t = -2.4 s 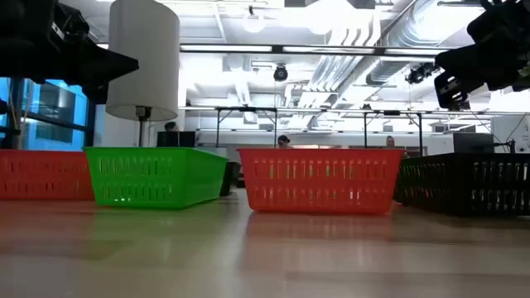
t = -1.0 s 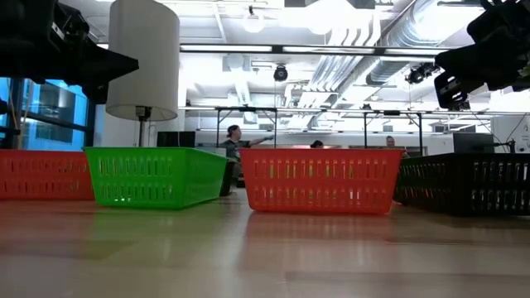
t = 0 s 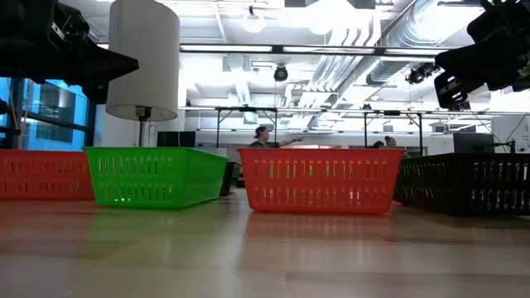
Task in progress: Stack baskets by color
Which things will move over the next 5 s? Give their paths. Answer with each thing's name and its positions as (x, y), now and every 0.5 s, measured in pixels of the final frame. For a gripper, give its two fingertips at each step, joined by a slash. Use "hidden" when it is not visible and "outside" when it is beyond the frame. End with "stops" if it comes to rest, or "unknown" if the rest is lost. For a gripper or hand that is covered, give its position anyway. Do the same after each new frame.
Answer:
robot's right gripper: (438, 62)/(438, 62) (438, 62)/(438, 62) (438, 62)/(438, 62) (438, 62)/(438, 62) (438, 62)/(438, 62) (438, 62)/(438, 62) (438, 62)/(438, 62) (438, 62)/(438, 62) (438, 62)/(438, 62) (432, 65)/(432, 65) outside

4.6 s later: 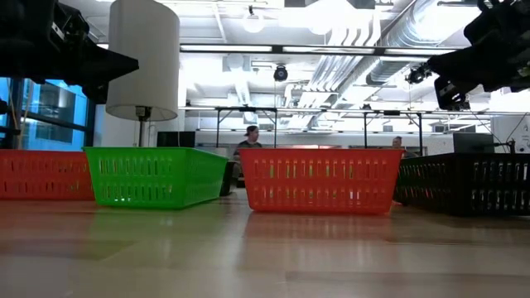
robot's left gripper: (138, 65)/(138, 65) (140, 58)/(140, 58) (138, 22)/(137, 18) (164, 14)/outside (170, 24)/(169, 8) (173, 20)/(169, 0) (176, 31)/(172, 11) (177, 33)/(173, 12) (180, 35)/(175, 13) (181, 30)/(176, 8) (181, 29)/(176, 9)
robot's right gripper: (425, 65)/(425, 65) outside (377, 31)/(378, 40) (371, 37)/(374, 46) (363, 87)/(371, 93) (393, 109)/(405, 112) (410, 146)/(424, 143) (413, 149)/(427, 146) (404, 168)/(418, 164) (412, 173)/(424, 169) (415, 177)/(425, 173)

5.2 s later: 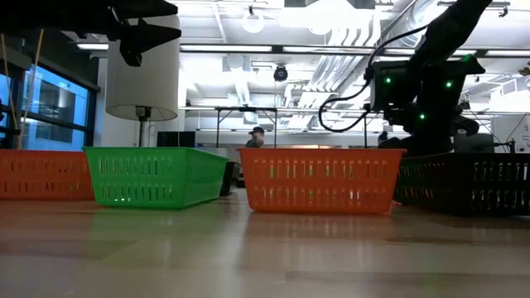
red plastic basket: (386, 179) (390, 130) (377, 85) (351, 43) (331, 75) (324, 113) (326, 139) (326, 150) (325, 162) (325, 171) (325, 171)
robot's left gripper: (181, 31)/(178, 11) (181, 35)/(180, 16) (181, 22)/outside (180, 6)/outside (180, 3)/outside (180, 5)/outside (180, 6)/outside (180, 6)/outside (181, 10)/outside (181, 14)/outside (180, 18)/outside
robot's right gripper: (418, 175)/(421, 174) (404, 124)/(404, 124) (358, 42)/(358, 42) (318, 11)/(318, 11) (286, 76)/(286, 76) (287, 105)/(287, 105) (287, 122)/(287, 122) (289, 119)/(288, 123) (317, 98)/(311, 110) (337, 26)/(332, 44) (332, 32)/(332, 43)

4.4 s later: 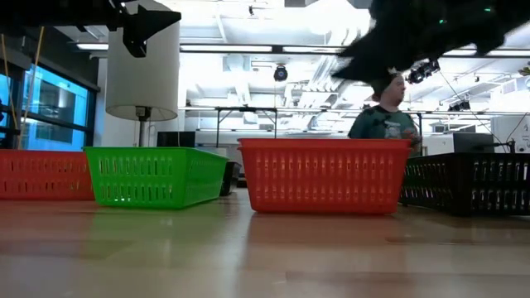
robot's left gripper: (181, 14)/outside (180, 14)/outside (180, 21)/outside (180, 23)/(170, 1) (179, 34)/(172, 14) (154, 96)/(153, 86) (107, 126)/(96, 123) (93, 148)/(80, 154) (88, 155)/(74, 161) (86, 162)/(72, 169) (80, 164)/(76, 166)
robot's right gripper: (335, 51)/(330, 69) (332, 27)/(332, 39) (333, 35)/(332, 46) (333, 58)/(332, 61) (331, 59)/(331, 59) (332, 66)/(332, 66) (333, 69)/(333, 69) (333, 70)/(333, 70) stops

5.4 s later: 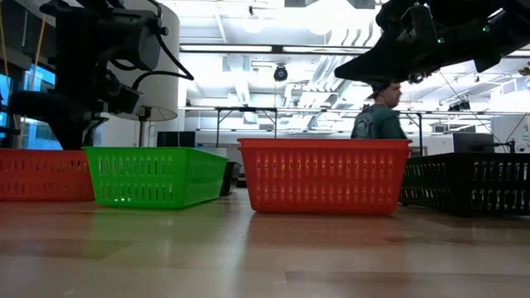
red plastic basket: (325, 180) (325, 180) (325, 180) (325, 180) (325, 180) (299, 180) (276, 180) stops
red plastic basket: (325, 171) (325, 171) (325, 171) (325, 171) (325, 171) (299, 171) (276, 171) stops
red plastic basket: (46, 175) (94, 126) (141, 77) (201, 57) (281, 80) (294, 106) (272, 122) (272, 133) (272, 138) stops
robot's left gripper: (78, 163)/(78, 163) (98, 117)/(98, 117) (145, 65)/(145, 65) (219, 35)/(219, 35) (296, 54)/(296, 54) (284, 91)/(284, 91) (275, 96)/(275, 96) (274, 97)/(268, 97) (275, 30)/(270, 26) (228, 8)/outside (190, 11)/outside
robot's right gripper: (334, 74)/(334, 74) (334, 75)/(334, 75) (334, 74)/(334, 74) (330, 54)/(330, 54) (331, 64)/(331, 64) (332, 67)/(332, 67) (332, 68)/(332, 68) (332, 69)/(332, 69) (332, 71)/(332, 71) (331, 60)/(331, 60) (330, 55)/(330, 55)

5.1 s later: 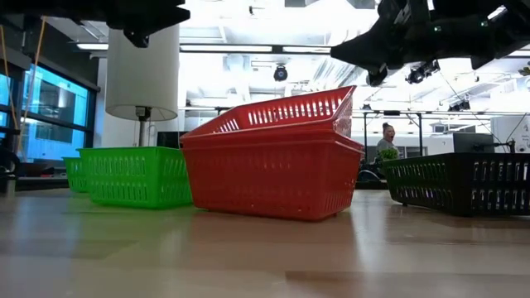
red plastic basket: (272, 180) (272, 180) (272, 180) (272, 180) (273, 180) (274, 180) (274, 180) (274, 180) (275, 180) (278, 180) (287, 180)
red plastic basket: (272, 171) (272, 171) (272, 171) (272, 171) (273, 171) (274, 171) (274, 171) (274, 171) (275, 171) (278, 171) (287, 172)
red plastic basket: (272, 138) (272, 138) (272, 138) (272, 138) (272, 138) (277, 135) (291, 103) (299, 84) (292, 98) (288, 114) (294, 132)
robot's right gripper: (330, 53)/(330, 53) outside (293, 25)/(298, 34) (285, 81)/(294, 80) (298, 101)/(308, 100) (305, 116)/(312, 114) (308, 83)/(308, 83) (321, 65)/(321, 65) (304, 106)/(304, 106) (312, 128)/(312, 128) (316, 136)/(317, 137)

